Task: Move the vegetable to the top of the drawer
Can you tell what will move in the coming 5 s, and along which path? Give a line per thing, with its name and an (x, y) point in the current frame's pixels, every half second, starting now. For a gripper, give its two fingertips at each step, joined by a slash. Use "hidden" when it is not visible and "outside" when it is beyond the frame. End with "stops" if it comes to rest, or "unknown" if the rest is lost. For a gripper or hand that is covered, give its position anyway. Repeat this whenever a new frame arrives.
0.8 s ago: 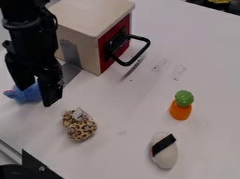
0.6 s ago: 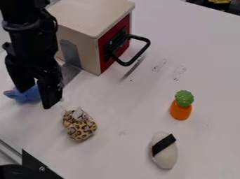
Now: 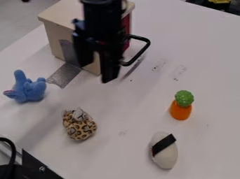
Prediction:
orange toy carrot with green top: (182, 105) (182, 105) (182, 105) (182, 105) (182, 105) (184, 102) (186, 79) (149, 35) (114, 7) (87, 5) (80, 12)
black robot gripper: (83, 66)/(106, 81) (149, 59)/(172, 78) (159, 78)/(187, 95) (165, 90)/(195, 105) (168, 98)/(196, 111) (173, 98)/(194, 108) (175, 74)/(195, 86) (136, 30)/(155, 40) (101, 2)/(118, 11) (75, 3)/(91, 9) (69, 10)/(85, 16)

